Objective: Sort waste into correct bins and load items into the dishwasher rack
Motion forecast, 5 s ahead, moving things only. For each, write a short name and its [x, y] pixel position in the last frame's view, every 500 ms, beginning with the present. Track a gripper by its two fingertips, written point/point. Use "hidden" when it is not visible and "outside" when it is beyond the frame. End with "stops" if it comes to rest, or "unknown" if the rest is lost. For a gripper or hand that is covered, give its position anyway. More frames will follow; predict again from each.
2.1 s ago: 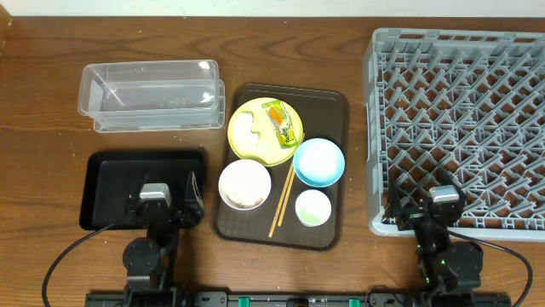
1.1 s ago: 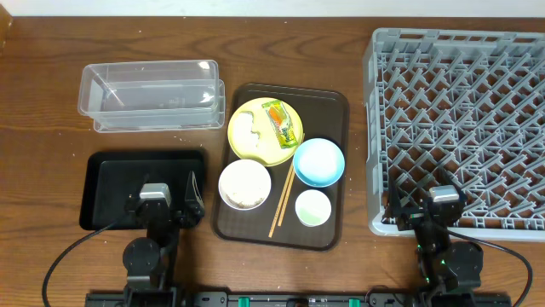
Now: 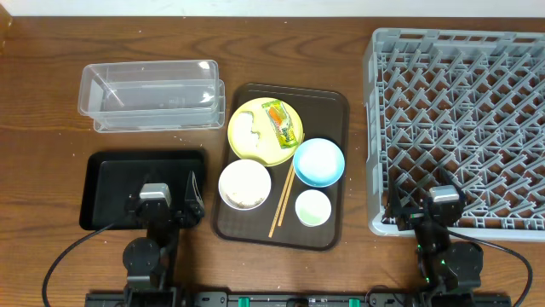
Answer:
robot's left gripper: [150, 176]/[191, 174] [150, 177]/[190, 173] [157, 182]/[194, 175] [162, 171]/[200, 162] [161, 168]/[200, 159] [166, 129]/[204, 120] [225, 115]/[260, 115] [238, 130]/[264, 130] [247, 136]/[253, 136] [242, 109]/[244, 109] [172, 79]/[191, 74]
robot's right gripper: [391, 177]/[438, 172] [392, 176]/[440, 172] [411, 160]/[463, 160] [401, 125]/[451, 123] [391, 117]/[439, 113] [392, 109]/[440, 105] stops

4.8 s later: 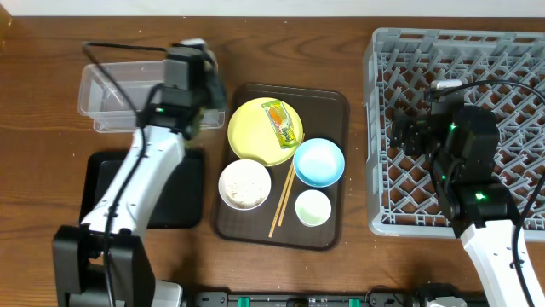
yellow-green snack wrapper: [280, 124] [280, 124] [280, 124] [280, 124] [282, 126] [244, 87] [189, 89] [173, 98] [166, 101] stops
robot's left gripper: [201, 79]/[203, 78] [178, 81]/[200, 76] [252, 110]/[276, 107] [265, 130]/[286, 125] [277, 129]/[278, 129] [240, 93]/[241, 93] [164, 83]/[171, 79] [161, 85]/[177, 76] [220, 135]/[241, 134] [256, 157]/[276, 161] [263, 176]/[281, 180]

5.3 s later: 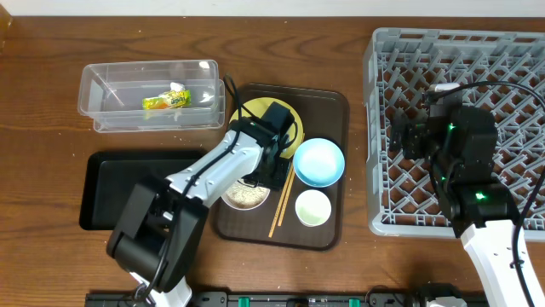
white bowl: [244, 184] [242, 173] [224, 160] [182, 150] [176, 151] [172, 151] [174, 147] [170, 147] [159, 149] stops
leftover rice: [244, 189] [241, 179] [223, 167] [178, 158] [169, 172] [163, 185] [167, 189] stops
yellow plate: [265, 131] [271, 120] stops
robot's left gripper: [264, 181]/[277, 184] [268, 182]/[269, 182] [242, 155]/[243, 155] [197, 139]/[198, 139] [179, 149]/[180, 148] [168, 138]/[168, 138] [166, 134]/[166, 134] [161, 134]/[160, 134] [150, 135]/[149, 134] stops

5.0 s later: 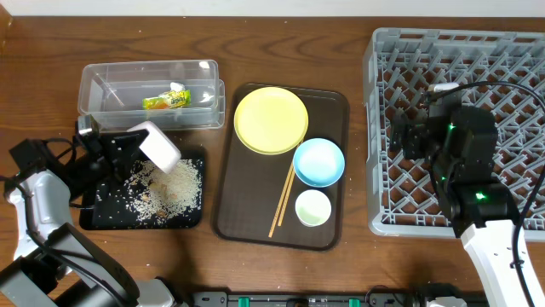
white bowl: [157, 147] [154, 146] [165, 141] [216, 155] [246, 168] [249, 176] [248, 177] hidden hidden [250, 175] [250, 175]
white cup: [313, 208] [313, 208] [313, 208] [313, 208] [313, 208] [313, 208] [313, 208] [309, 208] [299, 200] [284, 130] [292, 124]
robot's left gripper: [147, 133]/[147, 133] [145, 133]/[145, 132] [161, 129]/[161, 128] [244, 146]/[244, 146] [263, 170]/[268, 171] [258, 156]/[276, 160] [279, 174]/[297, 184] [291, 199]/[296, 202] [286, 193]/[286, 194] [261, 115]/[262, 115] [279, 130]/[280, 130]
robot's right gripper: [391, 115]/[438, 111] [391, 115]/[438, 111] [392, 113]/[439, 108] [392, 112]/[439, 107] [392, 113]/[439, 108] [391, 113]/[439, 108] [391, 113]/[439, 108] [391, 114]/[439, 109] [390, 118]/[438, 113] [358, 129]/[396, 117] [314, 148]/[328, 126]

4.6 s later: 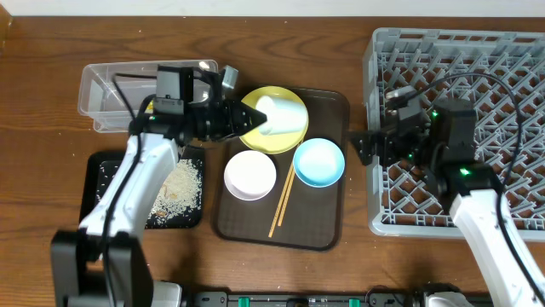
white cup: [281, 115] [295, 126] [298, 128] [302, 129] [303, 128] [309, 117] [358, 106] [455, 126] [491, 148] [479, 158] [474, 157]
robot's left gripper: [266, 119]/[266, 118] [280, 131]/[280, 130] [281, 131]/[281, 131] [287, 135]/[287, 135] [290, 138]/[291, 136] [262, 147]/[271, 142] [211, 133]/[223, 128] [204, 132]/[217, 128] [204, 132]/[217, 128] [204, 133]/[217, 128] [200, 135]/[220, 128]
robot's right gripper: [347, 134]/[381, 121] [309, 152]/[319, 127] [301, 148]/[306, 117] [301, 147]/[306, 118] [302, 143]/[304, 124] [305, 126]/[315, 112] [348, 89]/[369, 85] [460, 129]/[486, 138] [487, 143]/[513, 156] [474, 150]/[497, 164] [453, 141]/[491, 165]

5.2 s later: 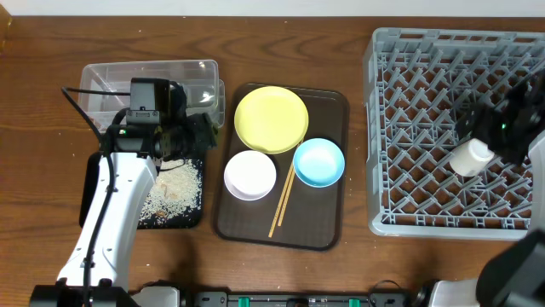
light blue bowl: [318, 162] [318, 162] [318, 162] [316, 160] [344, 110] [394, 28] [437, 43] [428, 49] [412, 60] [401, 74] [397, 75]
wooden chopstick: [283, 193] [283, 193] [283, 193] [276, 188] [272, 185] stops
robot's left gripper: [196, 139]/[217, 132] [189, 145]/[211, 137] [189, 145]/[211, 137] [189, 146]/[211, 138] [189, 146]/[211, 138] [189, 146]/[211, 138] [189, 146]/[211, 138] [189, 147]/[211, 139] [189, 147]/[211, 139] [189, 147]/[211, 139] [172, 161]/[198, 149]
robot's right gripper: [458, 123]/[494, 144] [356, 97]/[386, 88] [314, 144]/[331, 134] [330, 149]/[333, 148] [347, 121]/[347, 121] [441, 21]/[441, 21] [456, 45]/[456, 45] [443, 49]/[443, 49] [429, 64]/[429, 64] [398, 93]/[419, 89] [337, 83]/[369, 76]

